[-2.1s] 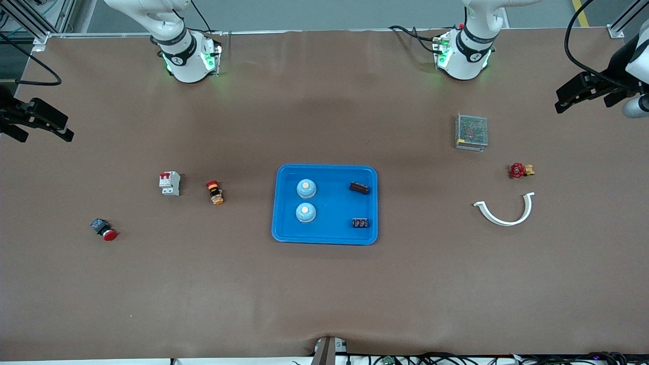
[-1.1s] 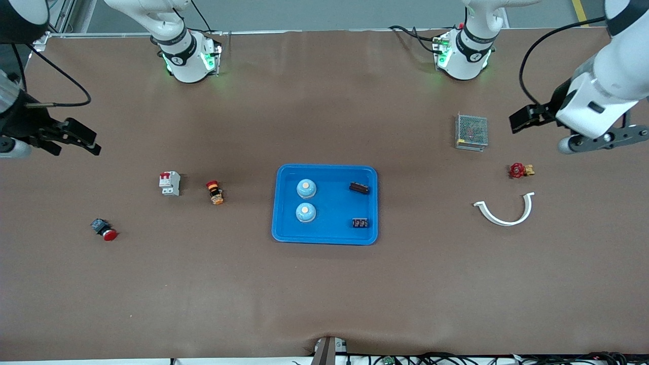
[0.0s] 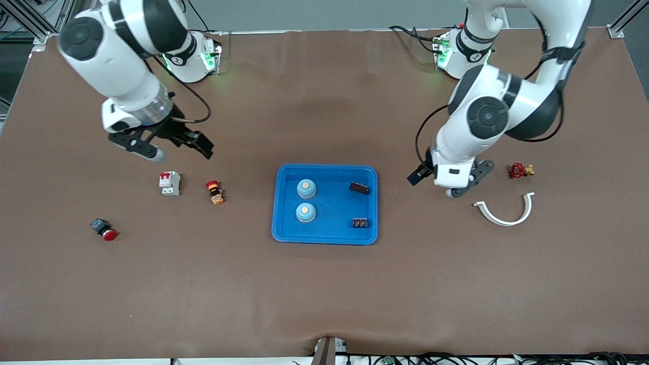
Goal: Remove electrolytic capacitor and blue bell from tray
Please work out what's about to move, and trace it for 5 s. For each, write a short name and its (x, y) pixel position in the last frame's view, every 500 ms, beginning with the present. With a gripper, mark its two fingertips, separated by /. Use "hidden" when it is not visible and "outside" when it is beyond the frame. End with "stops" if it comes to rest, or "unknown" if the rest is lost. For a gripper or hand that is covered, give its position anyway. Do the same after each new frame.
dark cylindrical capacitor: (359, 188) (359, 188) (359, 188) (359, 188) (359, 188) (359, 188) (359, 188) (359, 194) (366, 196) (399, 190) (437, 189)
robot's left gripper: (416, 179)/(439, 160) (382, 190)/(395, 166) (366, 196)/(371, 171) (359, 199)/(363, 179) (357, 197)/(360, 178) (359, 197)/(361, 182) (359, 196)/(360, 184) (357, 198)/(358, 190) (367, 201)/(368, 192) (401, 195)/(403, 185) (438, 194)/(442, 185)
robot's right gripper: (180, 145)/(208, 156) (231, 148)/(255, 161) (256, 158)/(278, 174) (275, 170)/(288, 192) (290, 177)/(298, 200) (296, 177)/(305, 200) (297, 177)/(305, 199) (298, 180)/(307, 202) (303, 184)/(309, 198) (305, 184)/(311, 199) (309, 183)/(316, 199)

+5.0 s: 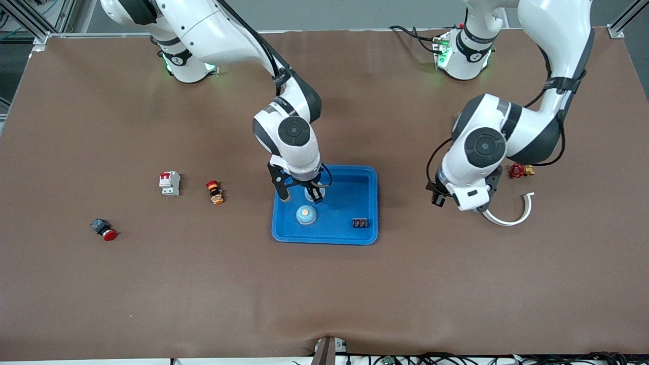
blue bell: (314, 192) (291, 192) (239, 192) (191, 197) (160, 190) (143, 178) (123, 169) (130, 162) (122, 156) stops
dark cylindrical capacitor: (435, 189) (455, 198) (458, 203) (462, 190) (460, 184) stops
robot's left gripper: (436, 194)/(440, 185) (458, 204)/(463, 196) (455, 210)/(460, 203) (461, 194)/(466, 188) (458, 188)/(463, 182) (456, 195)/(469, 178) (454, 203)/(470, 182) (413, 211)/(424, 186) (368, 216)/(373, 190) (361, 224)/(363, 199) (359, 228)/(359, 207)
robot's right gripper: (309, 184)/(316, 199) (282, 179)/(295, 194) (228, 186)/(249, 194) (176, 198)/(198, 201) (150, 190)/(171, 191) (132, 177)/(152, 177) (108, 170)/(128, 169) (121, 162)/(139, 162) (107, 155)/(124, 154) (112, 158)/(129, 157) (114, 159)/(130, 157)

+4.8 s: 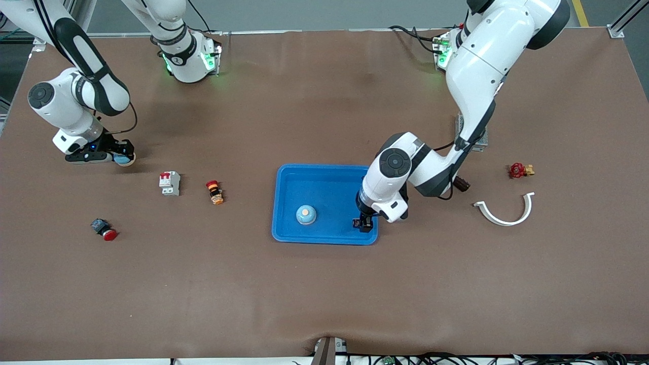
short black capacitor: (360, 223) (360, 223) (360, 223) (360, 223) (363, 223) (395, 216) (448, 206) (480, 197) (504, 196) (503, 199) (501, 202)
robot's left gripper: (361, 227)/(361, 205) (357, 228)/(357, 209) (357, 226)/(357, 212) (357, 224)/(356, 215) (359, 227)/(359, 217) (388, 219)/(389, 208) (448, 200)/(452, 191) (478, 190)/(485, 183) (502, 190)/(510, 183) (500, 197)/(508, 191) (499, 202)/(506, 196)
robot's right gripper: (114, 159)/(131, 157) (111, 158)/(134, 156) (112, 159)/(136, 155) (104, 161)/(130, 159) (140, 165)/(166, 172) (196, 170)/(215, 187) (233, 186)/(244, 210) (247, 190)/(254, 217) (279, 194)/(282, 221) (290, 201)/(293, 227) (297, 204)/(299, 230)

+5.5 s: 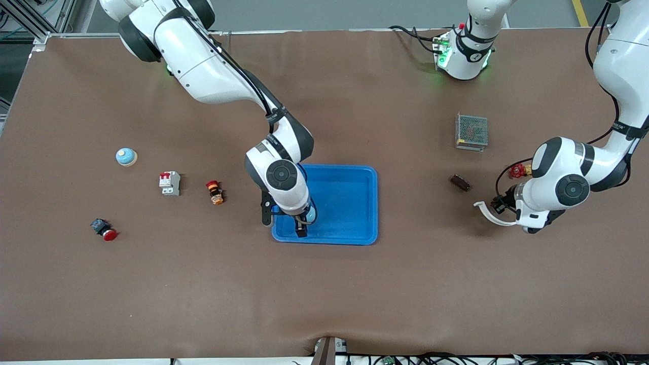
blue bell: (306, 215) (306, 215) (307, 216) (310, 216) (309, 203) (308, 188) (254, 188) (199, 188) (150, 186) (120, 188) (98, 187)
robot's left gripper: (495, 204)/(507, 195) (495, 211)/(517, 195) (490, 207)/(513, 190) (485, 207)/(511, 191) (494, 206)/(524, 193) (503, 205)/(536, 195) (511, 198)/(548, 192) (521, 186)/(562, 182) (520, 176)/(563, 172) (543, 156)/(588, 151) (556, 140)/(601, 136)
robot's right gripper: (302, 205)/(304, 230) (305, 202)/(308, 227) (304, 205)/(306, 228) (307, 208)/(311, 225) (323, 189)/(329, 206) (305, 176)/(316, 193) (243, 187)/(262, 198) (188, 184)/(211, 191) (136, 183)/(160, 186) (108, 186)/(132, 186) (86, 188)/(109, 186)

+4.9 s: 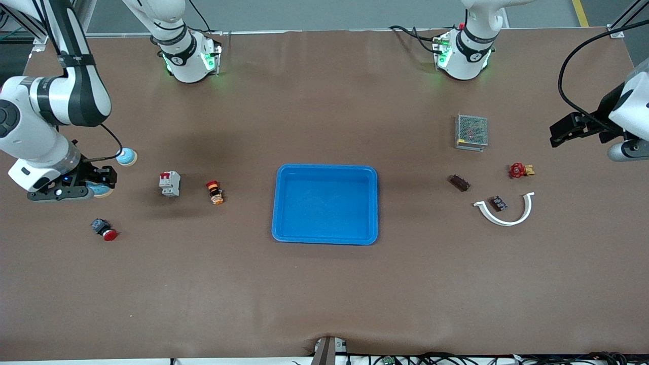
blue bell: (99, 188) (93, 186) (104, 184) (113, 183) (116, 184) (117, 186) (115, 188) stops
robot's left gripper: (554, 144)/(598, 139) (554, 128)/(600, 127) (543, 131)/(588, 131) (542, 133)/(586, 133) (543, 134)/(587, 134) (550, 136)/(594, 135) (558, 136)/(603, 134) (573, 136)/(619, 133) (572, 132)/(617, 129) (575, 132)/(620, 128) (564, 130)/(609, 128)
robot's right gripper: (88, 188)/(111, 186) (83, 187)/(105, 184) (92, 181)/(111, 180) (105, 183)/(123, 182) (108, 185)/(125, 184) (109, 187)/(126, 186) (106, 189)/(123, 188) (108, 191)/(125, 190) (104, 192)/(122, 190) (99, 193)/(121, 190) (80, 191)/(106, 188)

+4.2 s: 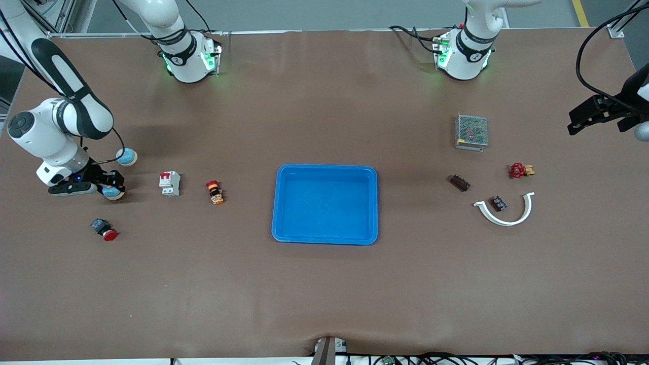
robot's left gripper: (571, 132)/(617, 129) (573, 132)/(618, 129) (557, 129)/(601, 127) (551, 127)/(595, 126) (551, 123)/(595, 122) (550, 118)/(595, 119) stops
robot's right gripper: (104, 192)/(122, 190) (93, 193)/(118, 190) (68, 193)/(95, 190) (76, 211)/(106, 209) (121, 203)/(152, 205) (152, 201)/(184, 206) (154, 203)/(186, 208) (138, 214)/(172, 216) (128, 212)/(164, 211) (123, 191)/(162, 189) (78, 155)/(123, 152)

